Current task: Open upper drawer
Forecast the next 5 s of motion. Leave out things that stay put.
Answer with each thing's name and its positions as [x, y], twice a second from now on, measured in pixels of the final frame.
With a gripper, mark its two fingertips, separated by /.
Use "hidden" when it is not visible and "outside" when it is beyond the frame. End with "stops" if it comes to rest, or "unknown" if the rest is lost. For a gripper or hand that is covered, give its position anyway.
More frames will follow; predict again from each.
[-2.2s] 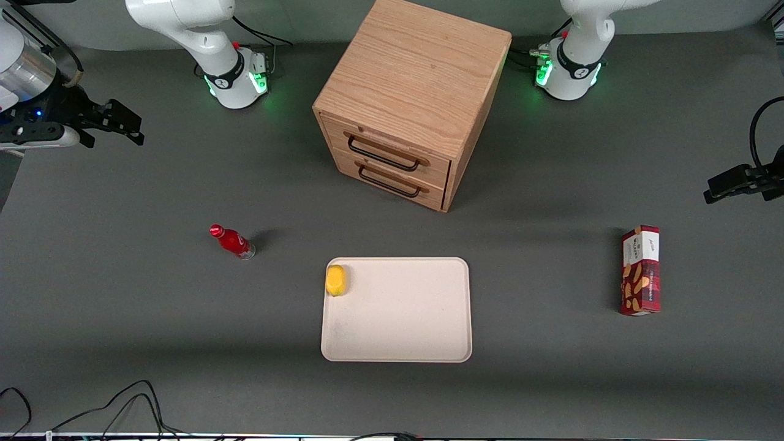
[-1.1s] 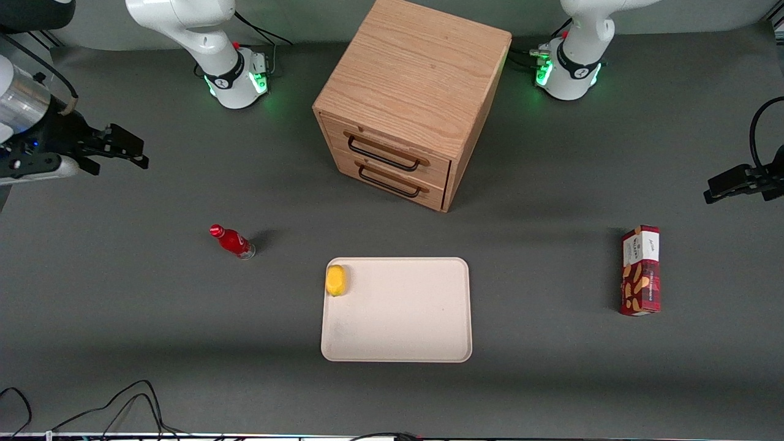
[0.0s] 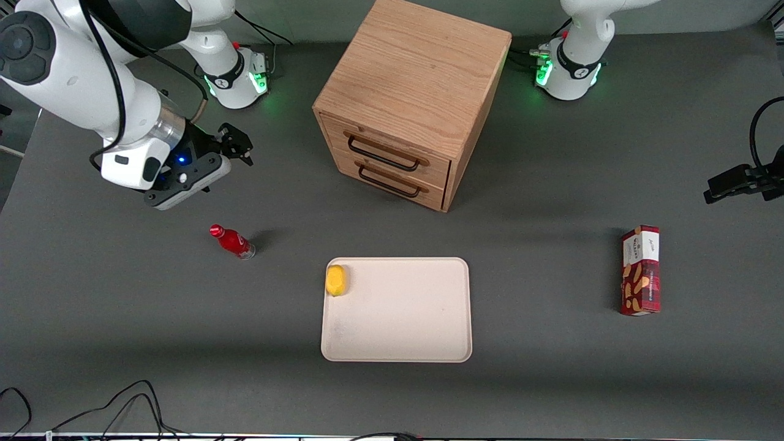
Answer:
gripper: [206, 181]/[246, 158] [215, 181]/[254, 157] [232, 192]/[265, 161] [236, 200]/[265, 166] [239, 207]/[266, 172] [239, 214]/[264, 176] [247, 223]/[268, 183] [278, 227]/[296, 187] [313, 211]/[332, 173] [336, 197]/[359, 164] [351, 185]/[372, 152]

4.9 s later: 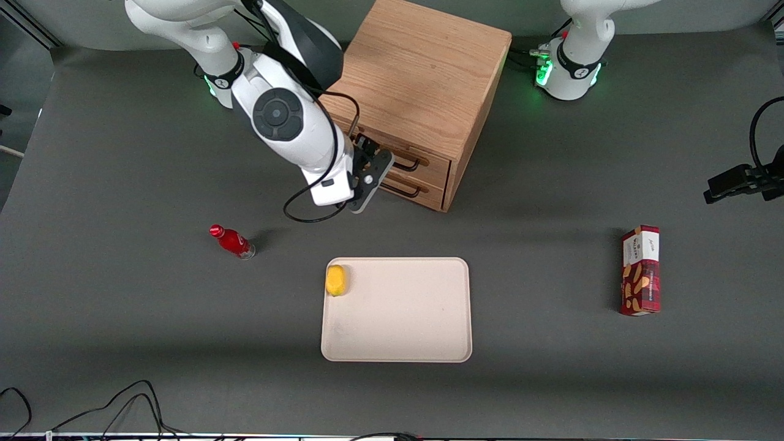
wooden upper drawer with black handle: [407, 109] [407, 109] [407, 109] [407, 109] [407, 109] [407, 109] [403, 118] [396, 133] [389, 147] [385, 154] [382, 162]
gripper: [347, 189]/[370, 156] [351, 180]/[372, 147] [354, 177]/[374, 144] [355, 176]/[374, 143] [357, 180]/[376, 147] [358, 184]/[377, 151] [354, 192]/[373, 160] [347, 209]/[368, 177] [340, 224]/[361, 193] [334, 232]/[356, 201] [328, 240]/[351, 210]

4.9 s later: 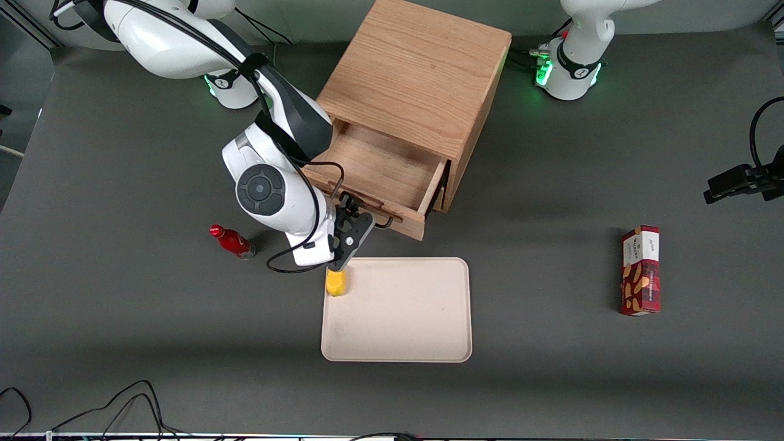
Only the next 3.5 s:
wooden upper drawer with black handle: [382, 160] [380, 166] [375, 175] [372, 181] [370, 185] [369, 188] stops
gripper: [329, 239]/[352, 209] [327, 245]/[349, 214] [316, 253]/[340, 223] [311, 259]/[336, 228] [299, 265]/[325, 234] [282, 261]/[310, 229] [247, 219]/[280, 187] [167, 172]/[211, 153]

